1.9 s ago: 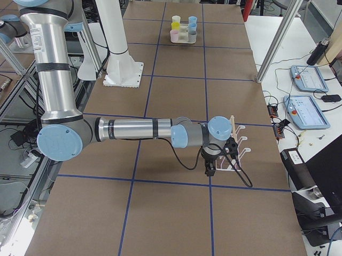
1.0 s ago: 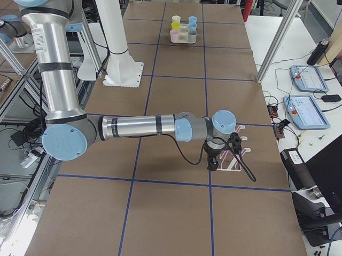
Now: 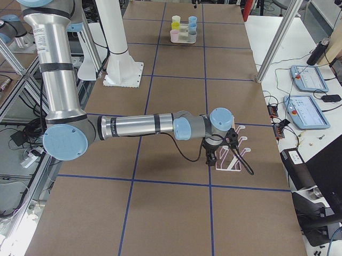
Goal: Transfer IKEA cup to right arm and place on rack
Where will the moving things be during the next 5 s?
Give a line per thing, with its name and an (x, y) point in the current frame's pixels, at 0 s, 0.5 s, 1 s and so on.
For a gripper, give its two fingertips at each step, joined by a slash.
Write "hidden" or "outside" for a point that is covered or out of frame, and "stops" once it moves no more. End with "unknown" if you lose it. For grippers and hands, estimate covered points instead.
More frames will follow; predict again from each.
white cup: (176, 20) (176, 20) (176, 20) (176, 20) (176, 20) (176, 20) (174, 19) (180, 14) (188, 9) (194, 9) (198, 16)
robot's left gripper: (198, 4)/(195, 8) (187, 7)/(184, 11) (181, 12)/(178, 15) (177, 14)/(175, 17) (177, 16)/(174, 18) (175, 18)/(174, 19) (173, 18)/(173, 18) (177, 11)/(177, 11) (187, 5)/(187, 5) (194, 5)/(194, 5) (196, 14)/(196, 14)
robot's right gripper: (204, 146)/(207, 163) (200, 147)/(205, 163) (198, 147)/(204, 163) (198, 147)/(203, 163) (197, 147)/(203, 163) (197, 147)/(203, 163) (198, 146)/(203, 162) (199, 144)/(205, 160) (204, 127)/(208, 143) (211, 99)/(212, 113) (208, 64)/(205, 78)

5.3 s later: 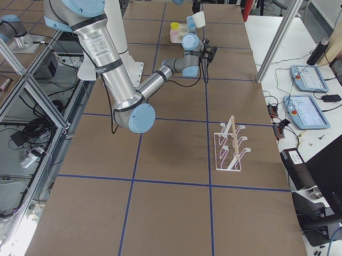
white cup: (199, 20) (199, 20) (199, 20) (199, 21) (199, 25) (199, 30) (199, 35) (210, 67) (216, 92) (218, 104) (220, 117)
robot's left gripper: (197, 19)/(197, 19) (198, 22)/(198, 22) (199, 23)/(199, 23) (198, 27)/(198, 26) (197, 27)/(197, 27) (196, 28)/(197, 27) (197, 28)/(202, 18) stops
robot's right gripper: (207, 48)/(201, 62) (211, 30)/(201, 42) (211, 24)/(201, 34) (210, 24)/(200, 34) (209, 23)/(199, 34) (207, 24)/(200, 32) (208, 31)/(201, 39) (215, 63)/(212, 73) (227, 95)/(226, 107) (229, 108)/(229, 119) (226, 111)/(226, 121)

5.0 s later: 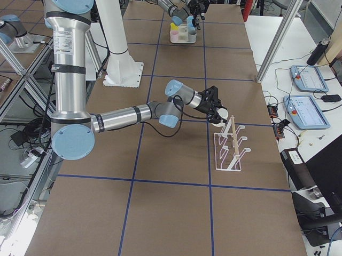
white cup: (220, 117) (219, 120) (219, 123) (220, 125) (220, 127) (219, 129) stops
robot's left gripper: (199, 29)/(203, 19) (199, 29)/(203, 19) (199, 29)/(203, 19) (199, 29)/(203, 20) (199, 29)/(203, 20) (199, 29)/(203, 20) (200, 27)/(203, 18) (195, 19)/(197, 13) (191, 13)/(191, 13) (193, 11)/(193, 15) (192, 13)/(191, 17)
robot's right gripper: (226, 111)/(226, 121) (225, 114)/(226, 124) (226, 117)/(226, 127) (226, 119)/(226, 129) (225, 121)/(225, 130) (224, 122)/(225, 131) (223, 112)/(224, 126) (217, 100)/(218, 114) (211, 95)/(212, 109) stops

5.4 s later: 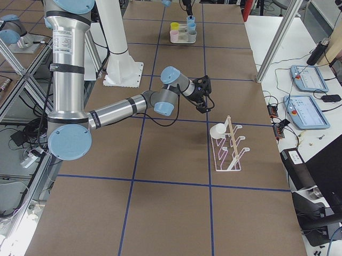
light blue cup: (191, 21) (192, 18) (193, 15) (195, 12) (197, 10) (199, 9) (195, 18) stops
robot's left gripper: (191, 15)/(190, 18) (192, 17)/(191, 18) (192, 18)/(192, 18) (195, 8)/(195, 8) (199, 0)/(199, 0) (200, 3)/(200, 3) (196, 16)/(196, 16) (193, 25)/(193, 24) (193, 24)/(193, 24) (190, 21)/(190, 21) (189, 21)/(189, 21)
robot's right gripper: (208, 96)/(209, 111) (208, 96)/(210, 110) (208, 96)/(210, 110) (208, 96)/(210, 110) (208, 92)/(209, 107) (207, 83)/(207, 98) (206, 64)/(204, 79) (203, 46)/(200, 61) (204, 30)/(199, 46) (199, 17)/(193, 32) (196, 14)/(190, 30)

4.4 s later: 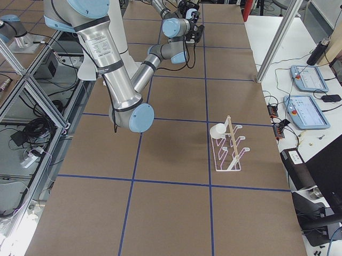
light blue cup: (192, 15) (193, 17) (193, 18) (193, 19) (193, 19) (193, 19) (193, 20) (194, 20) (194, 20) (200, 28) (207, 37)
robot's left gripper: (190, 21)/(190, 21) (189, 21)/(189, 20) (189, 23)/(189, 22) (189, 24)/(189, 23) (189, 24)/(189, 23) (189, 24)/(189, 23) (189, 24)/(190, 24) (189, 25)/(190, 24) (189, 26)/(190, 23) stops
robot's right gripper: (200, 18)/(194, 34) (196, 14)/(190, 30) (195, 14)/(189, 29) (195, 13)/(189, 29) (194, 14)/(189, 28) (194, 14)/(189, 27) (194, 14)/(189, 27) (193, 15)/(189, 26) (193, 16)/(189, 27) (195, 17)/(191, 28) (206, 31)/(202, 43)

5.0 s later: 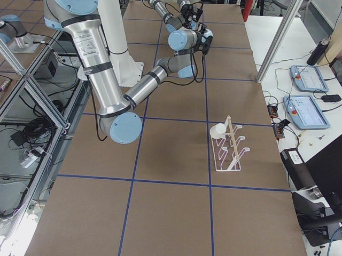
light blue cup: (206, 36) (227, 69) (230, 102) (227, 118) (222, 126) (221, 132) (221, 137) stops
robot's left gripper: (191, 28)/(194, 21) (197, 25)/(197, 25) (200, 27)/(200, 27) (200, 28)/(200, 28) (197, 31)/(202, 22) stops
robot's right gripper: (205, 31)/(201, 42) (226, 63)/(224, 75) (230, 95)/(232, 107) (222, 115)/(225, 126) (221, 119)/(223, 130) (220, 126)/(223, 137) (221, 130)/(224, 141) stops

